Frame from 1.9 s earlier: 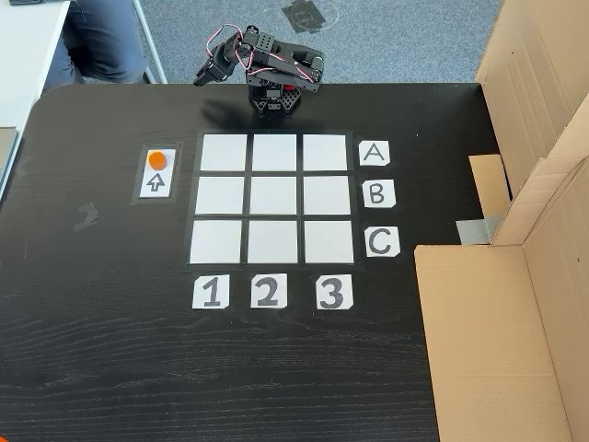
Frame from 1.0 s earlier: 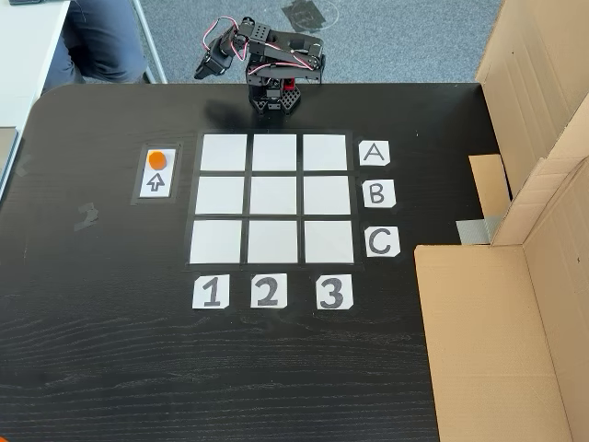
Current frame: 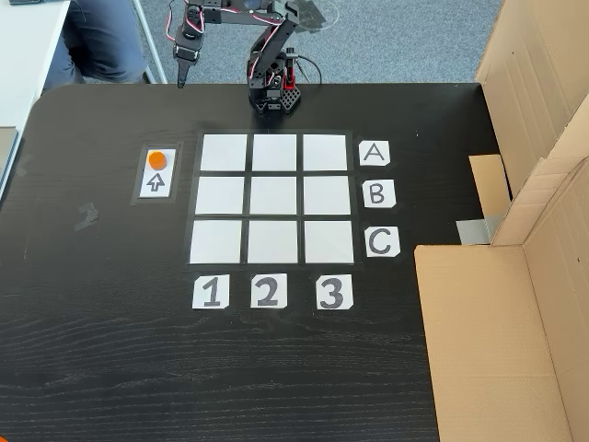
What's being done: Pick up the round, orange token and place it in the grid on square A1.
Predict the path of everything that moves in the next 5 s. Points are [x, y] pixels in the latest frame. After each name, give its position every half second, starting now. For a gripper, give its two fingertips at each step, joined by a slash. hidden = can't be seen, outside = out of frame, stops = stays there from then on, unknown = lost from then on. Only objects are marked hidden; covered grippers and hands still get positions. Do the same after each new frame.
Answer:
round orange token: [157, 160] [157, 160] [157, 160] [157, 160] [157, 160] [157, 160] [157, 160] [157, 159] [157, 156] [138, 120] [155, 111]
gripper: [184, 74]/[181, 87] [167, 94]/[165, 111] [160, 120]/[158, 139] [156, 135]/[154, 155] [154, 143]/[152, 164] [161, 153]/[160, 173] [159, 154]/[157, 175] [160, 155]/[159, 167] [161, 154]/[160, 164] [136, 118]/[135, 126] [161, 88]/[161, 96]

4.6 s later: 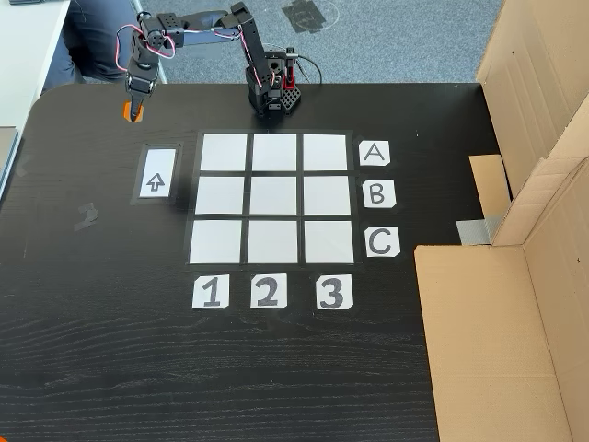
round orange token: [133, 111] [160, 111] [186, 111] [213, 110] [217, 127] [220, 138] [221, 141] stops
gripper: [137, 109]/[135, 117] [169, 89]/[168, 97] [199, 94]/[200, 102] [212, 108]/[215, 117] [215, 126]/[220, 135] [219, 136]/[225, 143] [220, 138]/[226, 146] [220, 140]/[226, 147] [220, 140]/[226, 148] [221, 140]/[233, 157] [212, 141]/[228, 163]

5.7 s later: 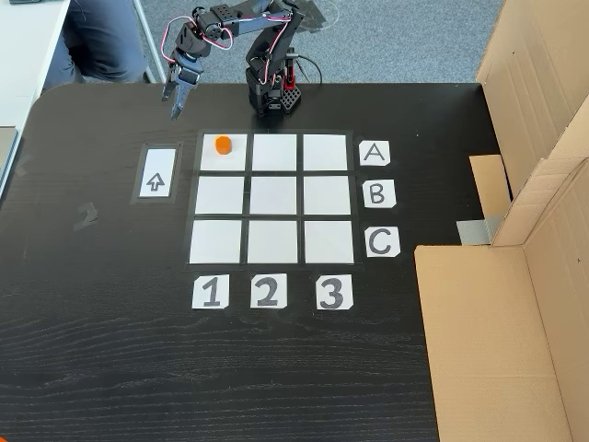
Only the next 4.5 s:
gripper: [165, 101]/[170, 122] [167, 44]/[163, 66] [192, 50]/[187, 70] [197, 66]/[194, 77] [197, 67]/[194, 76] [198, 75]/[198, 75] stops

